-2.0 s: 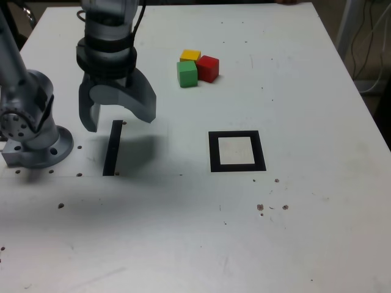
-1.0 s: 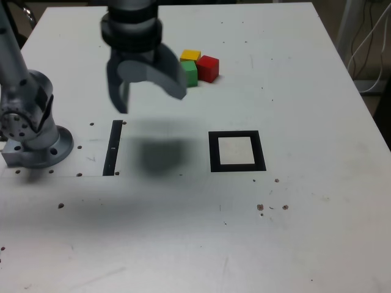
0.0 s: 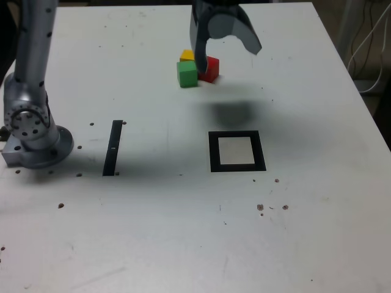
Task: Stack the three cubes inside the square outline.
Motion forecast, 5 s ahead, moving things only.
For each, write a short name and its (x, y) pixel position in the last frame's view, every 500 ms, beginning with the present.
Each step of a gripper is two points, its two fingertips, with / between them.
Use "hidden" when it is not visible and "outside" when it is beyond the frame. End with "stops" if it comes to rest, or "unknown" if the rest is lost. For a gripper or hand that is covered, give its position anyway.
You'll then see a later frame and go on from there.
gripper: (253, 67)/(205, 65) (262, 68)/(220, 72) (236, 65)/(203, 75) (243, 57)/(217, 75) (233, 55)/(216, 77) (225, 56)/(213, 78) (221, 60)/(211, 82) (216, 67)/(208, 84) (215, 72)/(211, 83) (211, 68)/(208, 75) (224, 66)/(220, 73)

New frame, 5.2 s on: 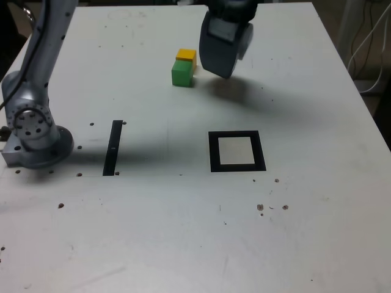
red cube: hidden (240, 72) (245, 112) (243, 131) (236, 134) stops
gripper: (227, 67)/(221, 73) (246, 82)/(234, 85) (249, 126)/(235, 126) (247, 149)/(233, 148) (241, 149)/(226, 148) (247, 152)/(230, 152) (269, 144)/(217, 145) (258, 121)/(204, 115) (230, 76)/(182, 62) (204, 49)/(163, 35) (211, 67)/(172, 54)

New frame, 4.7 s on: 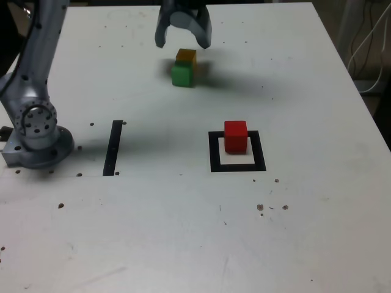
yellow cube: (186, 61) (186, 61) (185, 61) (184, 62) (187, 59) (197, 50) (208, 48) (222, 74) (234, 97) (234, 107) (235, 117)
gripper: (203, 55)/(165, 40) (211, 70)/(171, 59) (197, 72)/(168, 62) (189, 67)/(175, 63) (191, 71)/(179, 68) (199, 50)/(187, 48) (221, 55)/(206, 53) (240, 90)/(224, 87) (239, 104)/(223, 101) (241, 121)/(225, 118) (239, 126)/(223, 122)

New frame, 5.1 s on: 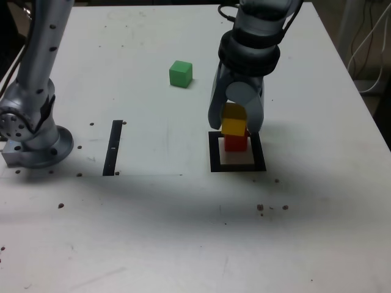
green cube: (181, 74) (181, 74) (181, 74) (181, 74) (181, 74) (181, 74) (182, 73) (186, 67) (190, 60) (198, 52) (218, 46)
gripper: (240, 128)/(224, 124) (272, 132)/(223, 120) (279, 111)/(224, 100) (239, 65)/(190, 53) (207, 74)/(164, 57) (198, 91)/(160, 75) (194, 91)/(173, 82) (184, 86)/(177, 83) (185, 80)/(178, 77) (199, 61)/(191, 59) (221, 49)/(214, 47)

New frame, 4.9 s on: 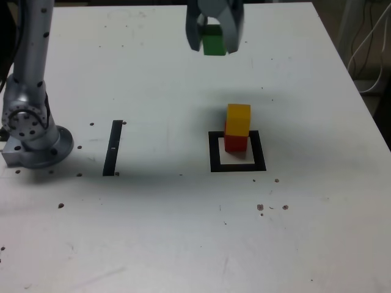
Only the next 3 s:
green cube: (214, 40) (236, 67) (230, 85) (231, 91) (235, 101) (236, 102) (237, 103)
gripper: (215, 50)/(207, 48) (235, 75)/(227, 73) (230, 95)/(222, 92) (233, 103)/(223, 99) (262, 120)/(226, 106) (272, 121)/(218, 100) (247, 80)/(187, 65)

